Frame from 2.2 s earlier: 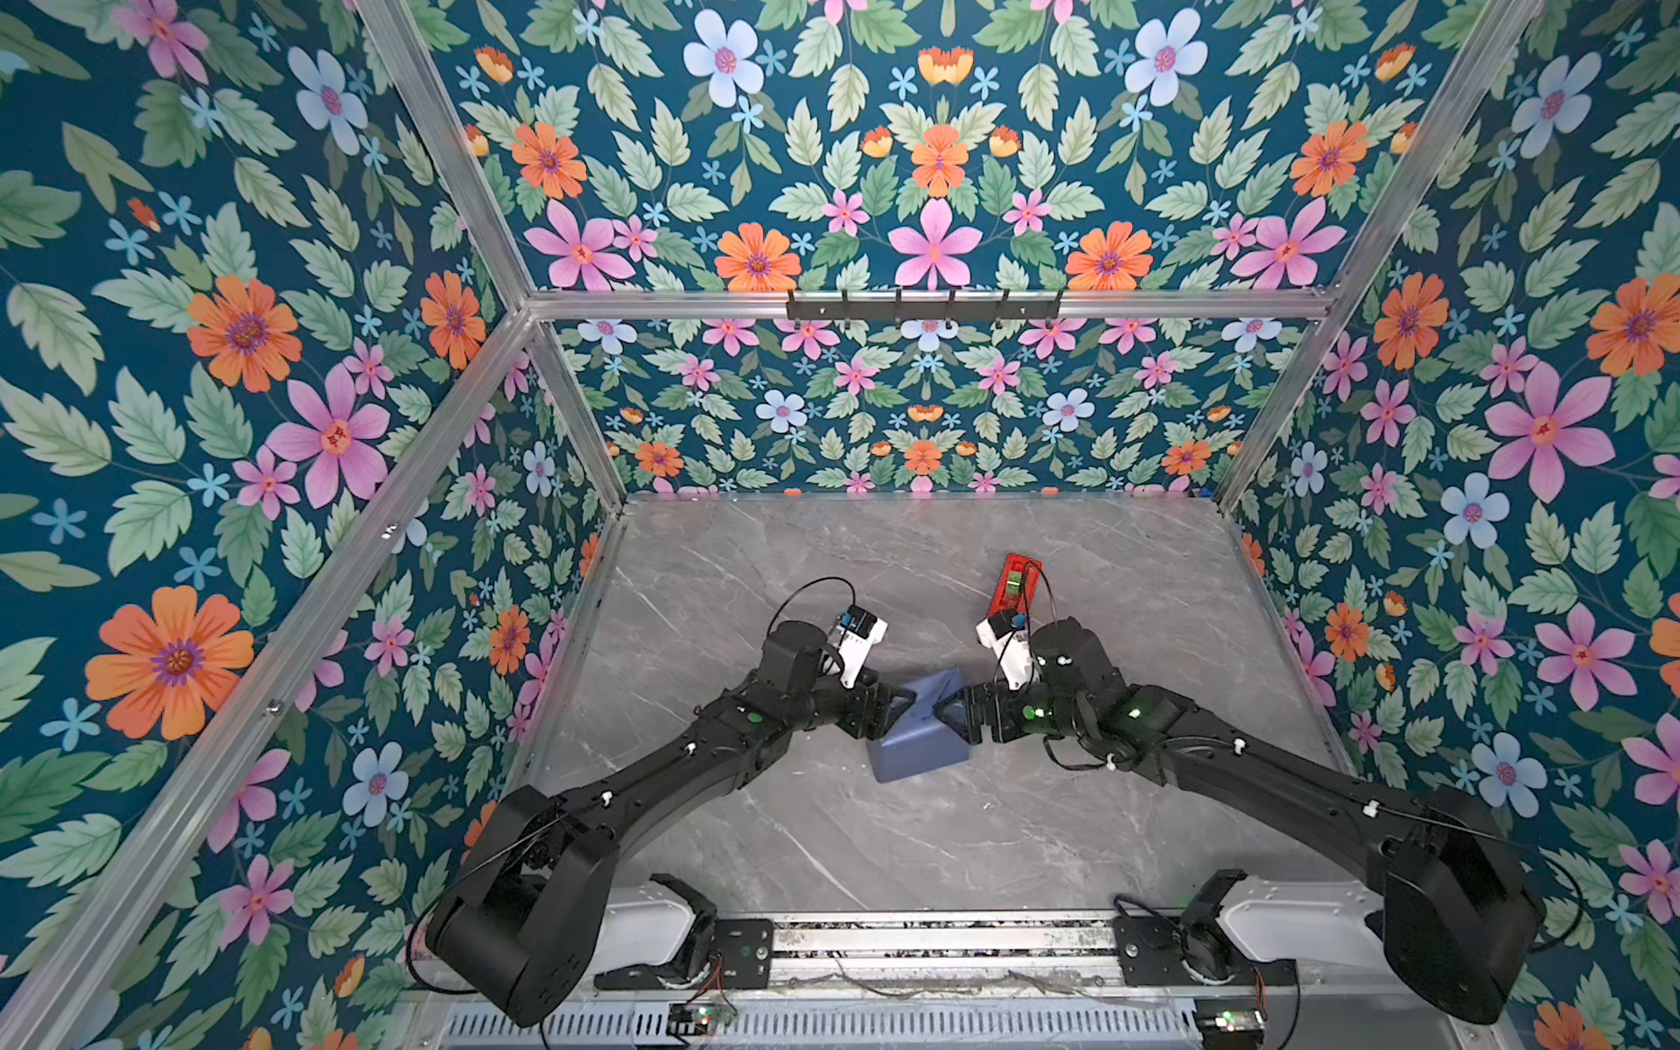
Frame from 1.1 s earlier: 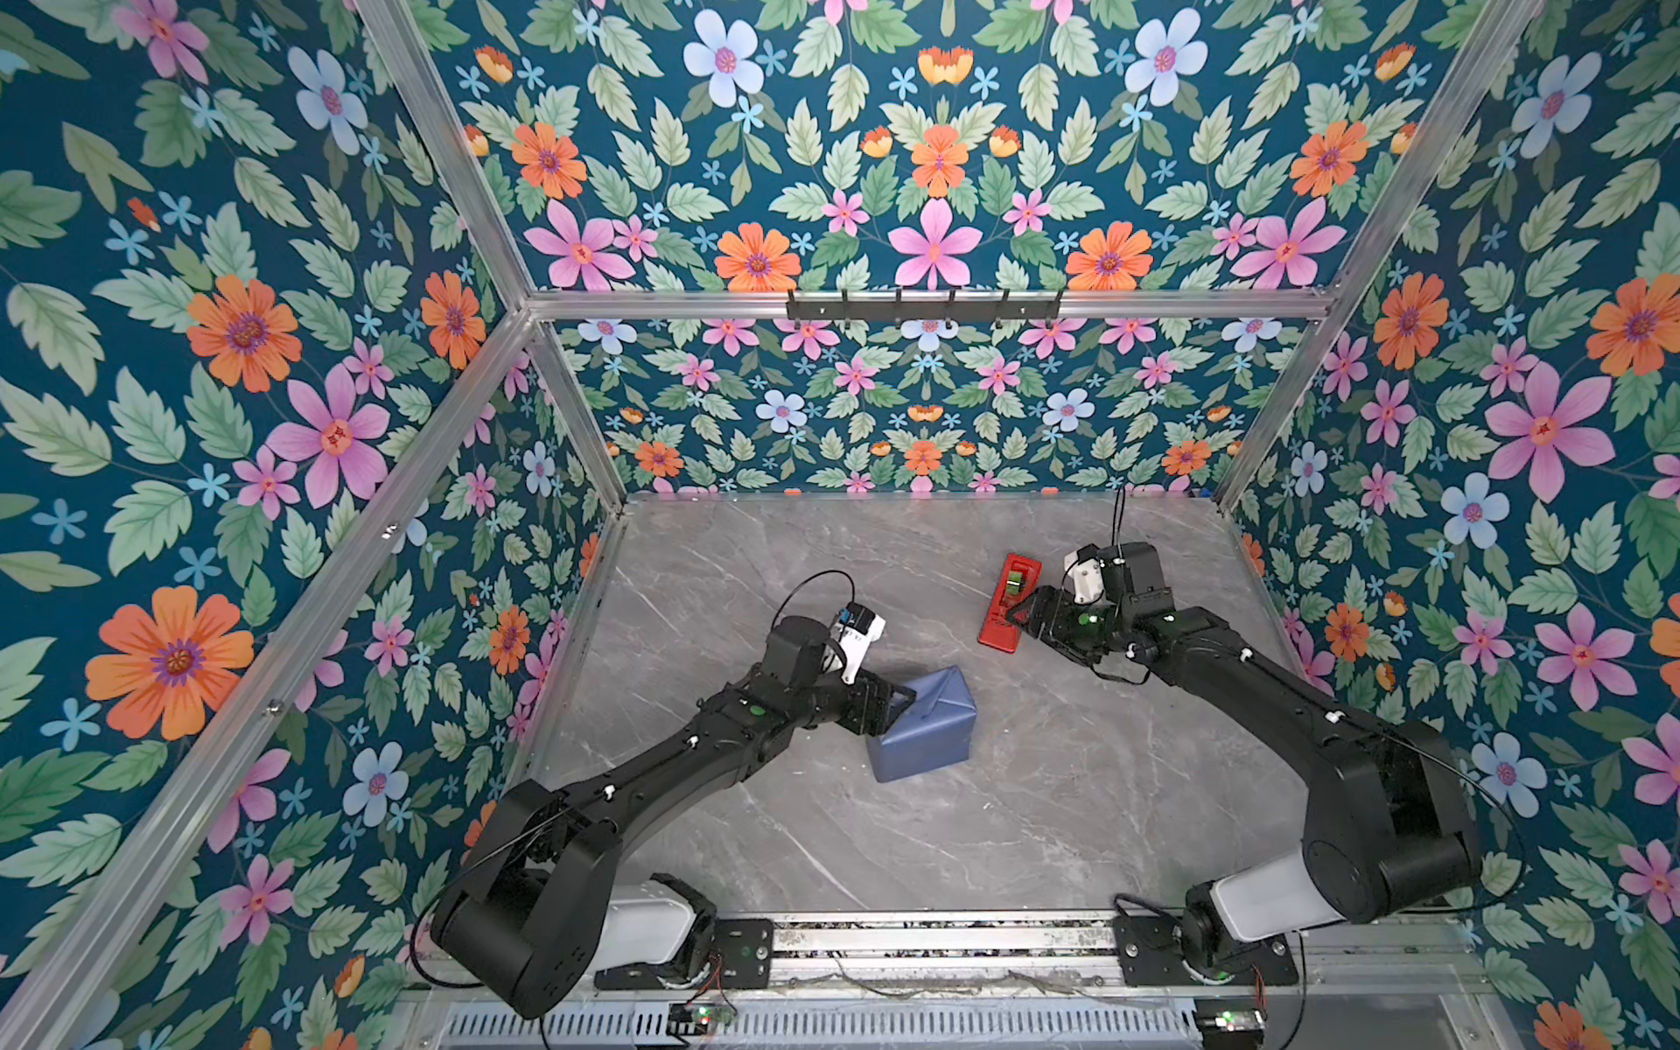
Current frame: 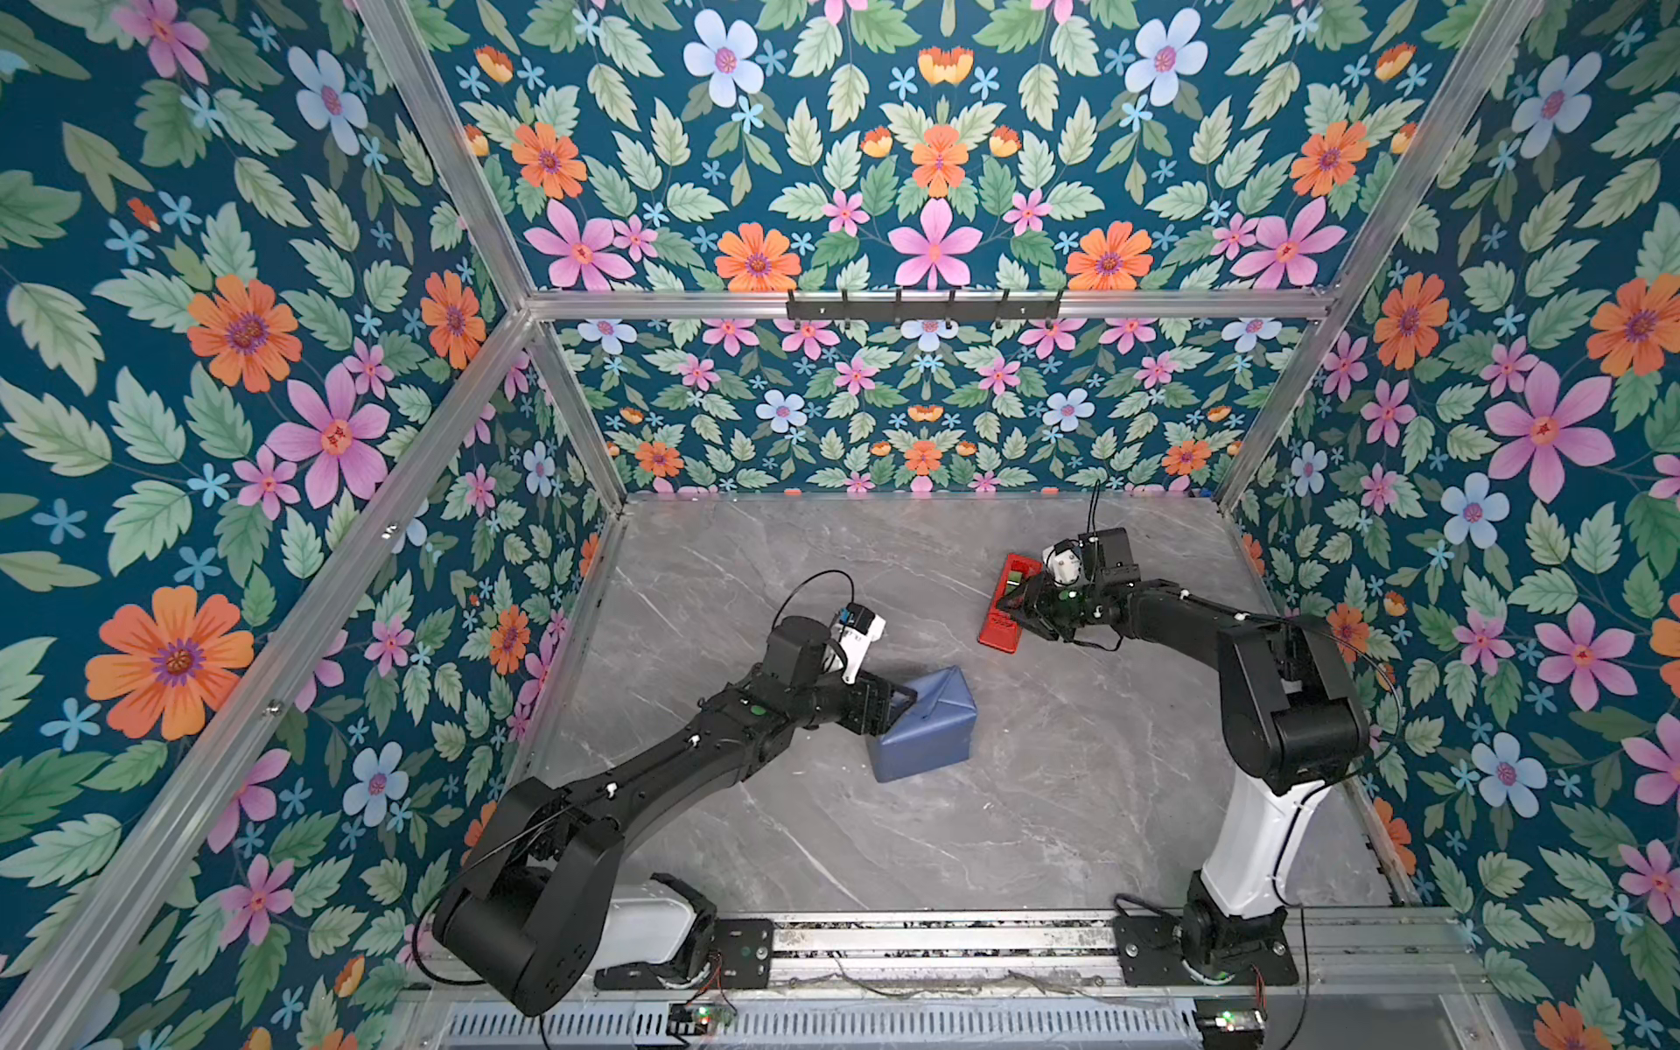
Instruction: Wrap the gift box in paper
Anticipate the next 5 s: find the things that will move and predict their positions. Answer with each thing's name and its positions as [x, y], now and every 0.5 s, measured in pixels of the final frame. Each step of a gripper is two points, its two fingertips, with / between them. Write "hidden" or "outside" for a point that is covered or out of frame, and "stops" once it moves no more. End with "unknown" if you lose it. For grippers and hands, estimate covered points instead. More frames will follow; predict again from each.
robot's right gripper: [999, 604]/[1012, 616] [1000, 605]/[1005, 611] [1001, 605]/[1002, 606] [998, 602]/[999, 602] [990, 635]/[990, 635] [1000, 650]/[1001, 651] [1009, 647]/[1010, 647] [1028, 649]/[1029, 649] [1045, 663]/[1046, 663] [1046, 669]/[1046, 669] [963, 688]/[964, 688]

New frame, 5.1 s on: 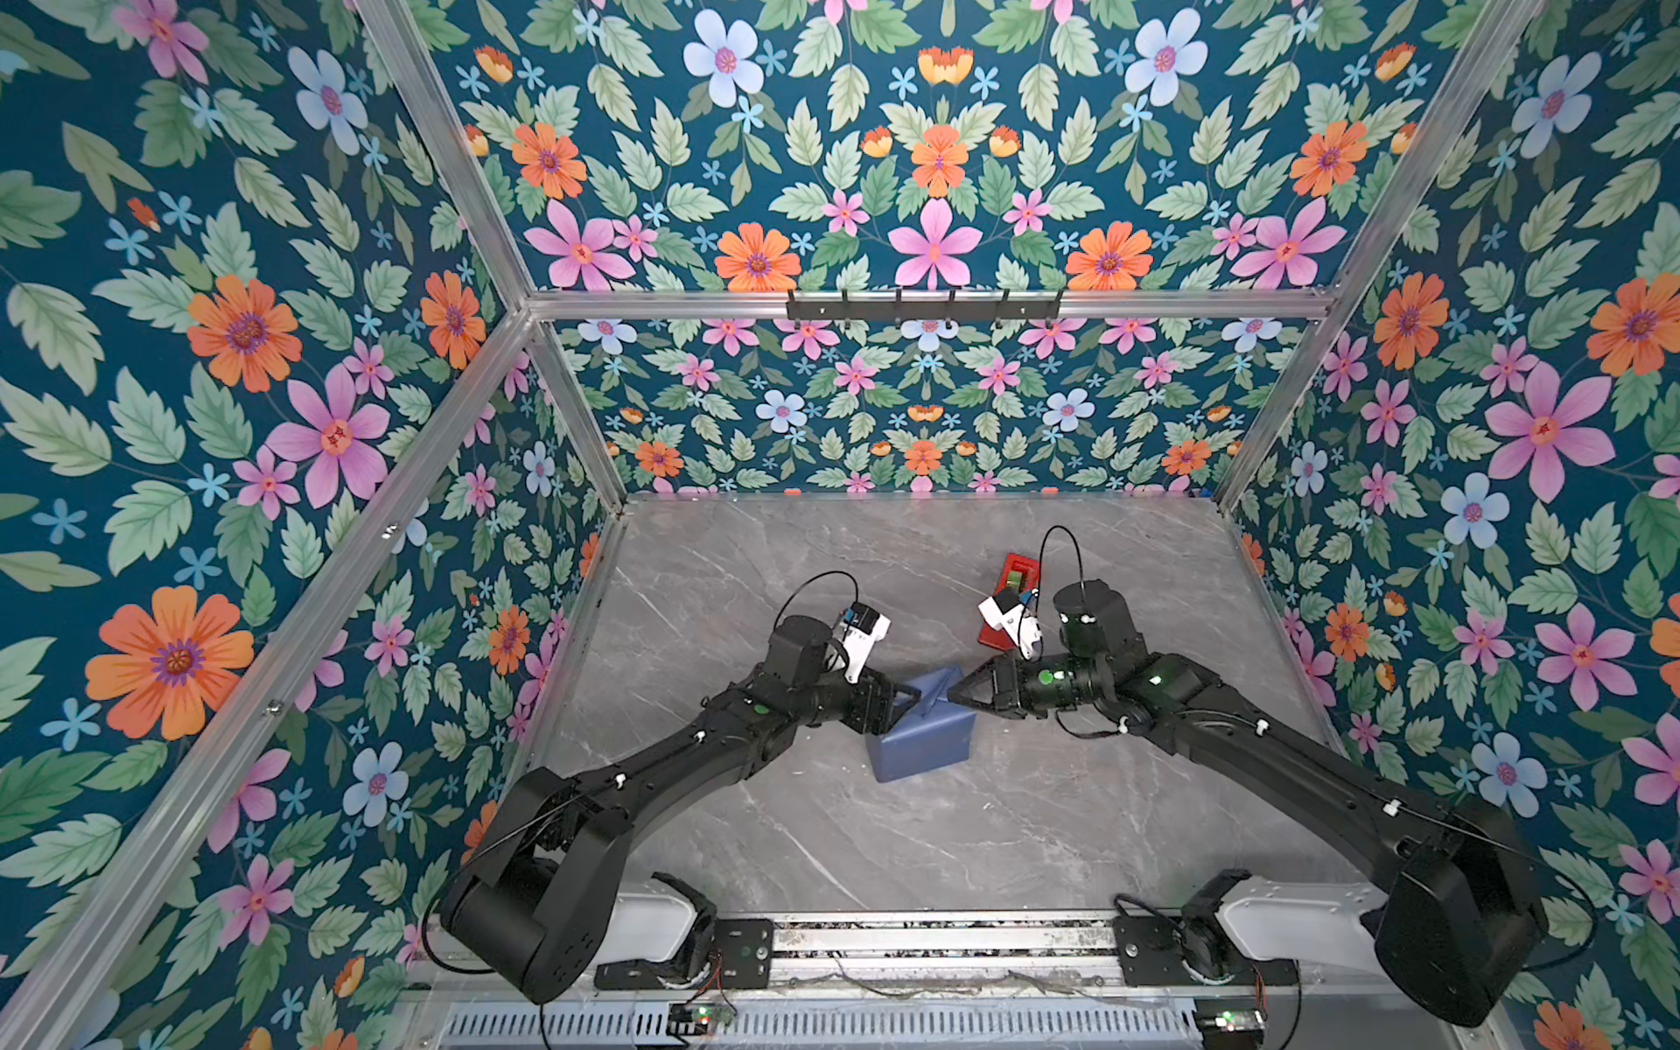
robot's right gripper: [949, 692]/[950, 692] [948, 708]/[949, 708] [940, 735]/[941, 734] [972, 708]/[976, 704] [1041, 656]/[1065, 664] [1016, 612]/[1034, 621] [998, 602]/[1010, 612] [999, 603]/[1004, 609] [1001, 603]/[1001, 604] [995, 590]/[995, 591] [991, 585]/[992, 586]

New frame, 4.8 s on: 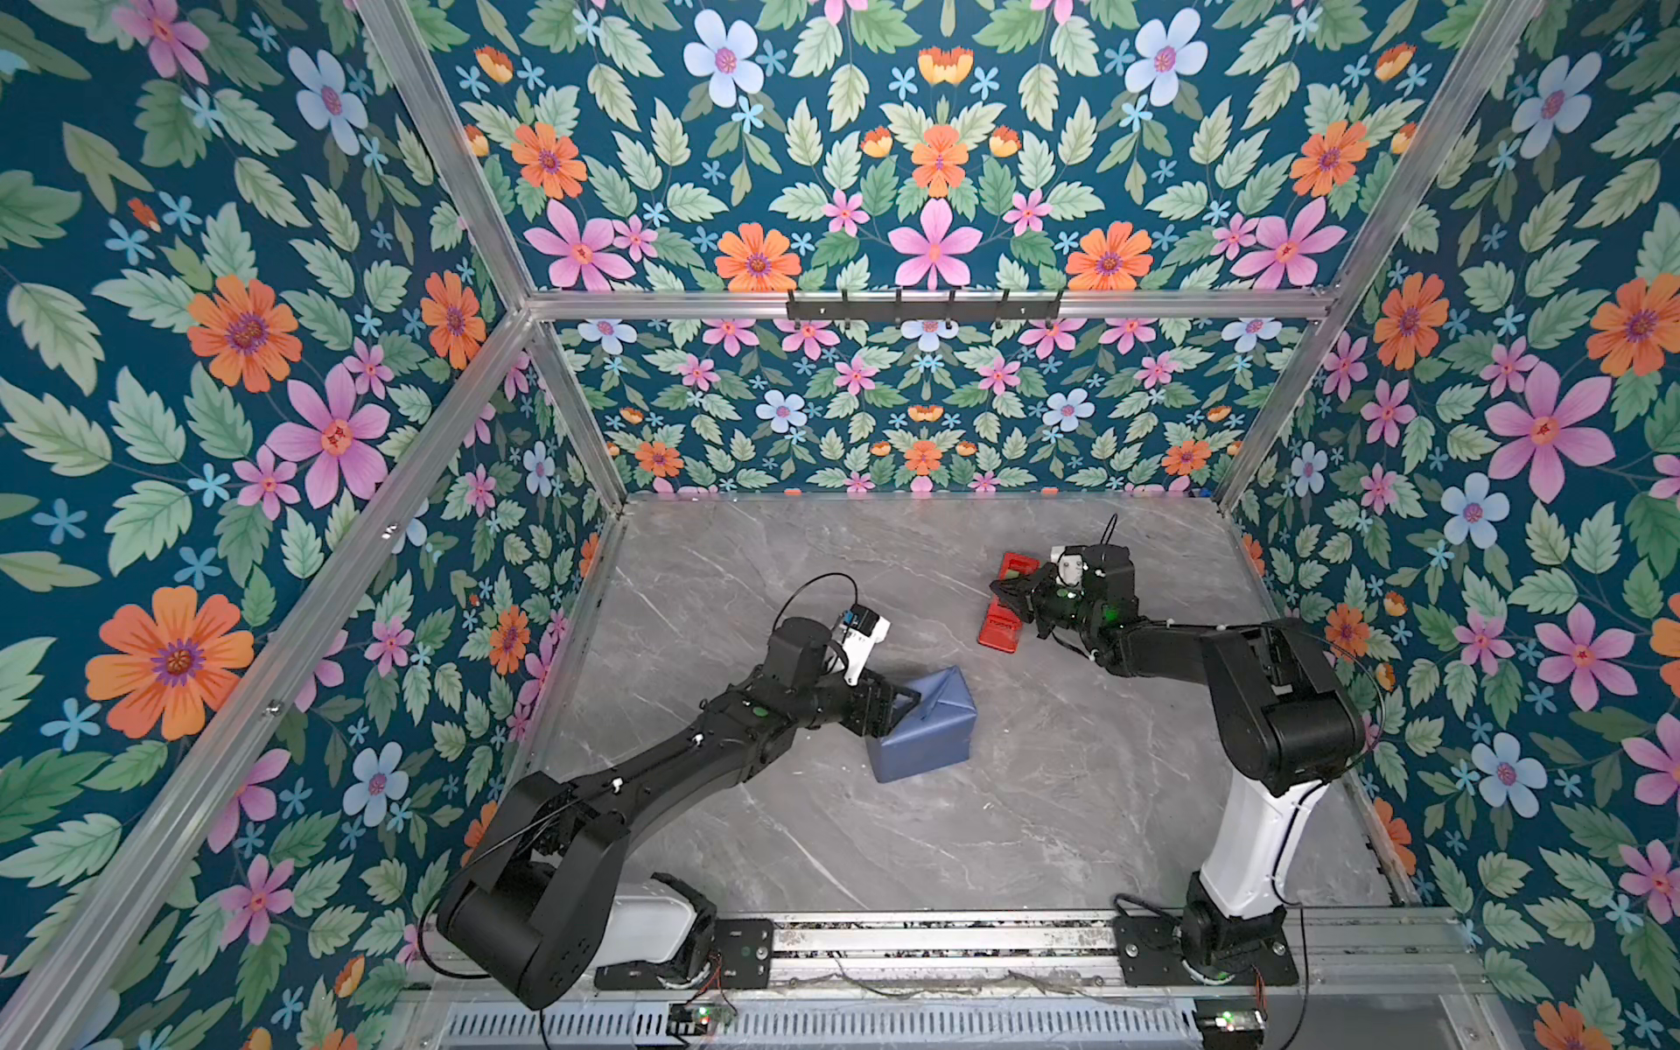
robot's right gripper: [993, 583]/[993, 583] [991, 588]/[991, 589] [994, 583]/[995, 584] [996, 623]/[997, 623] [996, 644]/[996, 644] [1014, 658]/[1014, 659] [1024, 661]/[1024, 662] [978, 696]/[978, 696] [936, 708]/[937, 708] [919, 709]/[920, 709] [916, 699]/[916, 699]

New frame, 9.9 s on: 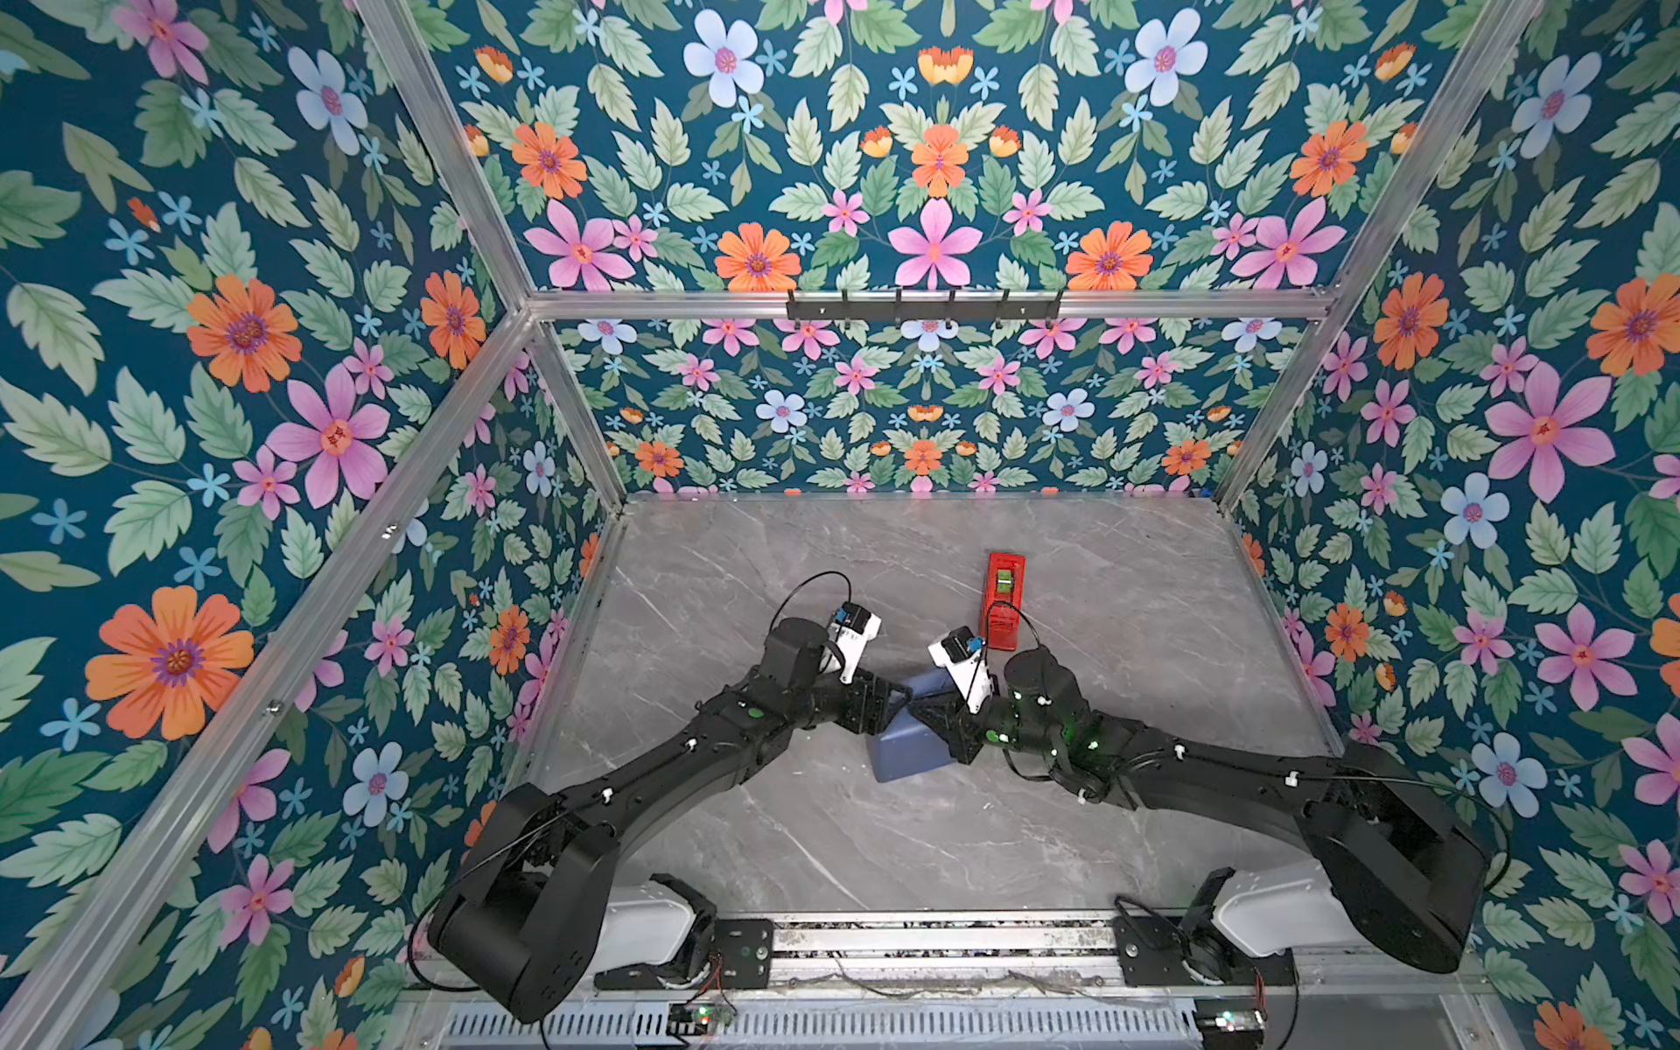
blue wrapped gift box: [919, 724] [919, 724] [919, 724] [919, 724] [919, 724] [919, 724] [919, 724] [919, 724] [912, 722] [905, 701] [893, 662]
robot's left gripper: [873, 680]/[909, 696] [874, 680]/[910, 696] [874, 680]/[910, 696] [874, 680]/[909, 696] [873, 680]/[909, 696] [873, 681]/[909, 696] [869, 680]/[907, 696] [844, 669]/[887, 685] [813, 654]/[861, 662] [795, 656]/[845, 659] [801, 666]/[846, 657]
robot's right gripper: [912, 708]/[916, 703] [914, 704]/[922, 697] [914, 697]/[929, 687] [915, 678]/[937, 665] [924, 701]/[925, 700] [921, 707]/[922, 707] [918, 702]/[919, 702] [945, 707]/[954, 703] [924, 750]/[933, 745] [907, 691]/[917, 688] [939, 641]/[971, 642]

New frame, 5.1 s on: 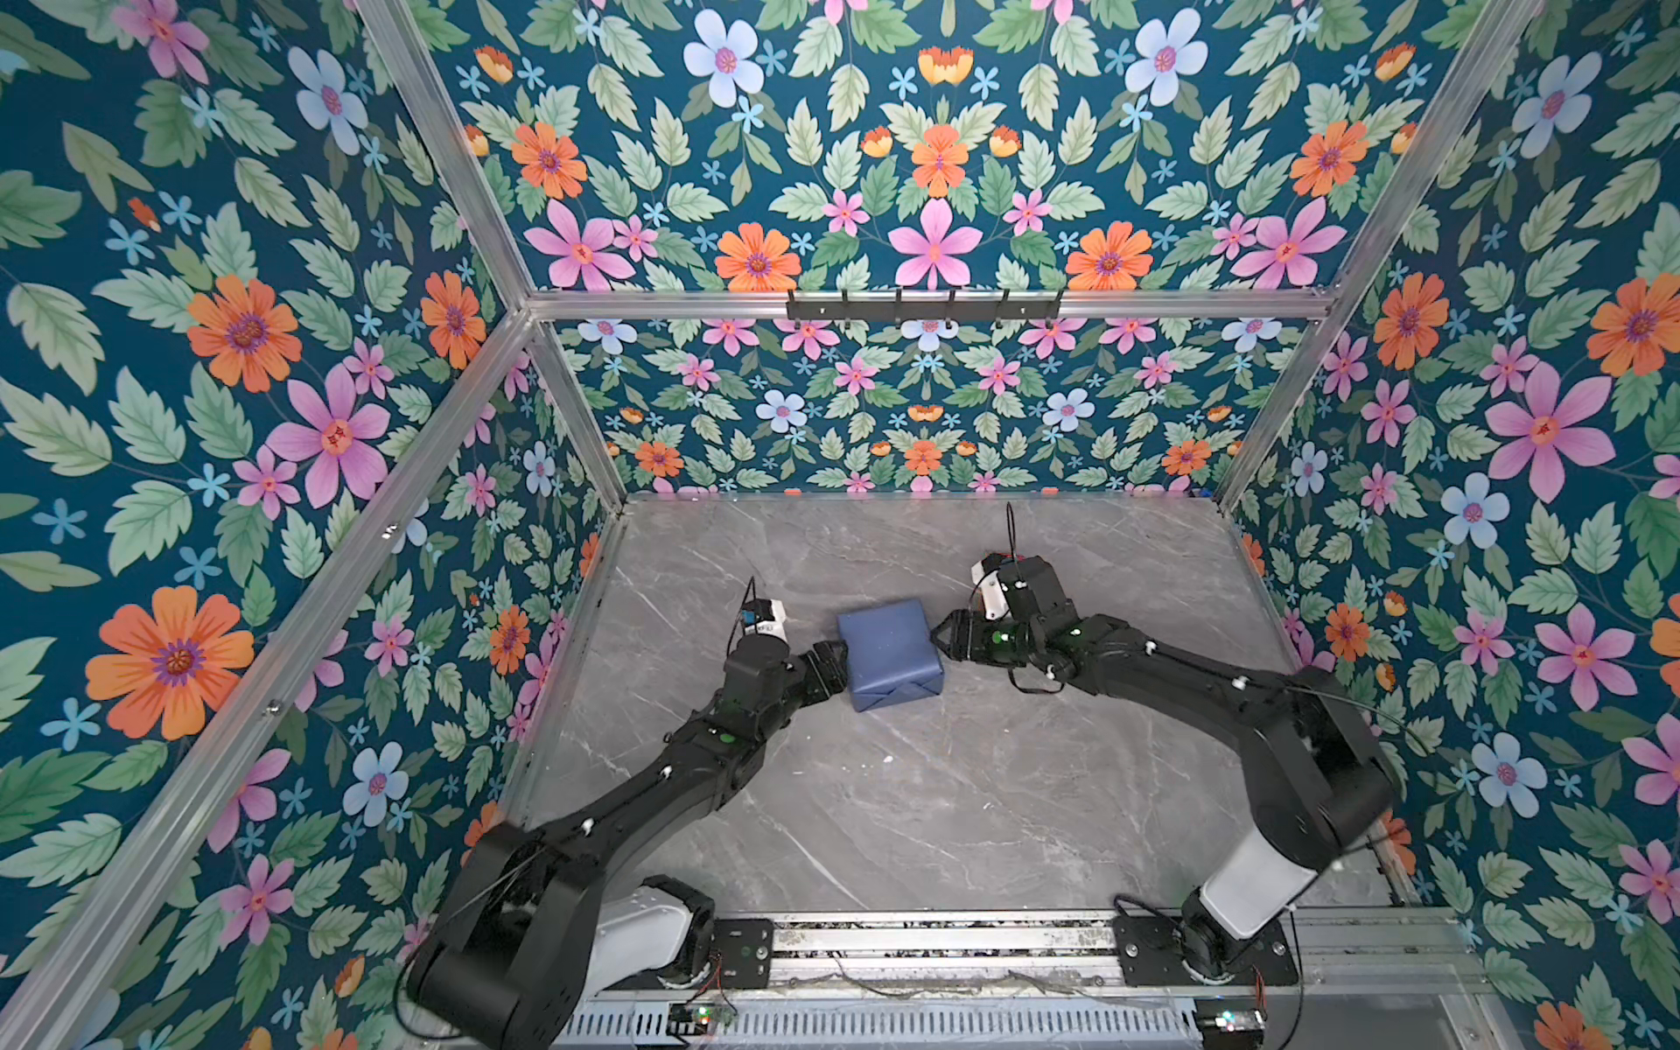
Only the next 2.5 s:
robot's left gripper: [801, 660]/[843, 646] [861, 660]/[895, 650] [772, 636]/[826, 625] [648, 664]/[715, 645] [661, 650]/[725, 640] [664, 636]/[727, 629]
robot's right gripper: [933, 636]/[966, 641] [918, 649]/[943, 659] [1001, 638]/[1052, 643] [1131, 667]/[1198, 683] [1139, 648]/[1201, 663] [1122, 641]/[1181, 649]

